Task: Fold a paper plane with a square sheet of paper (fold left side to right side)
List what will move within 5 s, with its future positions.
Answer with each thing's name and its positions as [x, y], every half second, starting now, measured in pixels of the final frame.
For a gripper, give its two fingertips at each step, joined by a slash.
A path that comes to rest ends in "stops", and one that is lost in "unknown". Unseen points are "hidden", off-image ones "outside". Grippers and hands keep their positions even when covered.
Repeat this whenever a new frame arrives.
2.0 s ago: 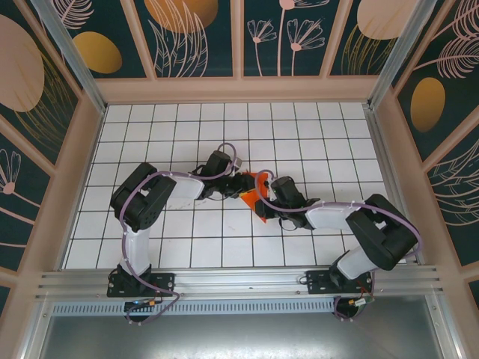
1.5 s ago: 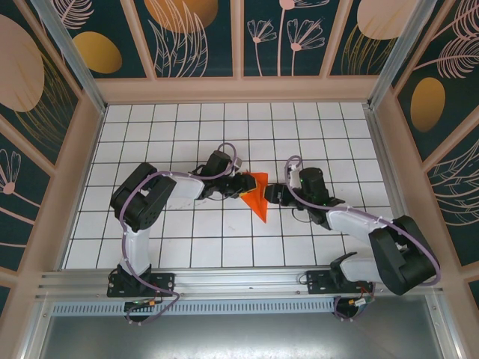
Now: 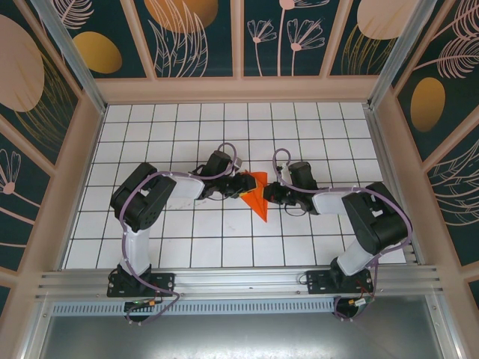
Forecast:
robot's left gripper: [250, 190]/[256, 186] [250, 190]/[256, 186] [250, 190]/[256, 186] [250, 190]/[256, 186] [250, 190]/[256, 186] [248, 189]/[255, 185] [257, 176]/[260, 175] [257, 183]/[260, 181] stops
robot's right gripper: [263, 193]/[263, 193] [265, 195]/[266, 195] [265, 194]/[265, 195] [265, 193]/[265, 193] [266, 194]/[266, 194] [265, 195]/[265, 195] [264, 194]/[264, 194] [263, 194]/[264, 194] [263, 194]/[264, 194] [264, 186]/[270, 186] [255, 203]/[257, 203]

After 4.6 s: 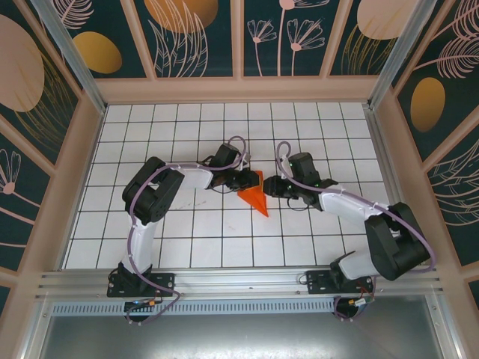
robot's right gripper: [263, 187]/[267, 187] [255, 204]/[257, 205] [257, 206]/[259, 207] [259, 208]/[261, 209] [259, 211]/[261, 211] [260, 213]/[262, 213] [268, 220]/[270, 220] [261, 206]/[263, 207] [266, 202]/[270, 203] [253, 203]/[257, 204] [259, 207]/[259, 207]

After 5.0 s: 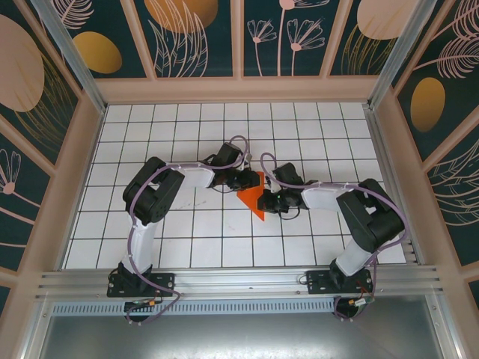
orange folded paper: [251, 192] [251, 192] [251, 192] [254, 192] [254, 191] [254, 191] [257, 192] [263, 193] [263, 194] [264, 192] [265, 190]
robot's left gripper: [255, 185]/[259, 183] [250, 171]/[253, 171] [259, 191]/[261, 191] [257, 195]/[258, 195] [256, 183]/[257, 182] [252, 166]/[254, 165] [237, 152]/[240, 151] [226, 168]/[233, 166] [247, 177]/[255, 174] [255, 178]/[262, 175] [252, 177]/[262, 173]
robot's right gripper: [259, 207]/[259, 207] [259, 208]/[260, 208] [259, 208]/[259, 208] [259, 208]/[259, 208] [259, 208]/[259, 208] [259, 208]/[260, 208] [263, 209]/[264, 209] [274, 187]/[284, 188] [282, 183]/[293, 185] [280, 184]/[293, 187] [267, 189]/[276, 190]

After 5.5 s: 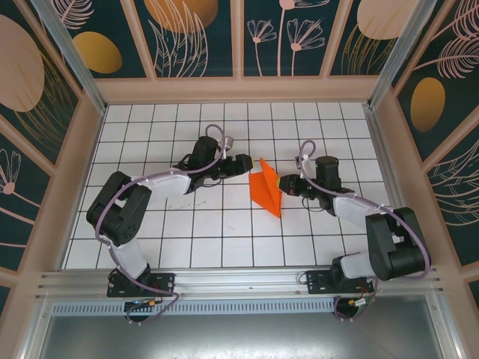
orange folded paper: [266, 188] [264, 187] [264, 185] [270, 181] [267, 182] [267, 182] [268, 181] [268, 180] [270, 174] [271, 168] [272, 166]
robot's left gripper: [240, 168]/[253, 164] [252, 165]/[260, 161] [262, 166]/[266, 163] [264, 164]/[265, 163] [262, 164]/[266, 162] [264, 163]/[266, 162] [263, 164]/[265, 163] [263, 160]/[263, 159] [264, 150]/[265, 150] stops
robot's right gripper: [277, 182]/[277, 182] [276, 178]/[276, 178] [275, 179]/[275, 179] [277, 180]/[277, 180] [278, 179]/[278, 179] [277, 180]/[278, 181] [278, 181]/[278, 181] [288, 172]/[296, 177] [280, 185]/[287, 188] [277, 183]/[280, 184] [278, 182]/[279, 182]

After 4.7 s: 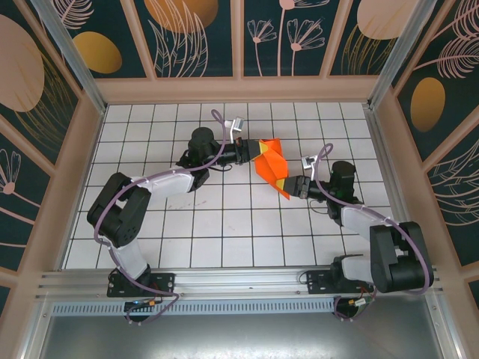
orange folded paper: [272, 166] [273, 166] [269, 166] [260, 172] [261, 185] [260, 187] [259, 188] [257, 191] [254, 194] stops
robot's left gripper: [266, 148]/[267, 148] [262, 151]/[265, 150] [221, 136]/[233, 135] [180, 142]/[197, 138] [179, 145]/[197, 140] [210, 162]/[225, 158] [242, 178]/[255, 174] [252, 171]/[253, 171] [241, 179]/[242, 179] stops
robot's right gripper: [277, 182]/[280, 182] [279, 182]/[281, 182] [272, 170]/[274, 170] [270, 187]/[270, 186] [254, 205]/[263, 194] [254, 187]/[276, 179] [284, 173]/[305, 178] [288, 181]/[306, 188] [270, 179]/[278, 182] [263, 179]/[269, 181] [262, 183]/[264, 183]

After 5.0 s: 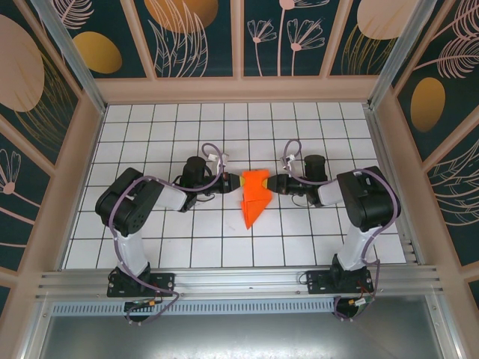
orange folded paper: [256, 195] [257, 196] [251, 190] [246, 191] [246, 192] [247, 192] [248, 190] [251, 186] [255, 188] [260, 190] [263, 187]
robot's left gripper: [243, 180]/[244, 180] [230, 172]/[240, 174] [238, 194]/[251, 200] [246, 200]/[262, 209] [239, 203]/[253, 210] [242, 204]/[249, 208] [246, 206]/[248, 207] [250, 197]/[252, 198] [255, 201]/[258, 202] [259, 202]/[262, 202] [259, 198]/[262, 199]
robot's right gripper: [263, 183]/[264, 183] [267, 183]/[268, 183] [259, 176]/[260, 176] [257, 177]/[257, 177] [256, 177]/[257, 178] [255, 178]/[256, 178] [257, 172]/[263, 175] [279, 169]/[294, 175] [276, 179]/[289, 184] [274, 187]/[285, 191] [266, 189]/[276, 193]

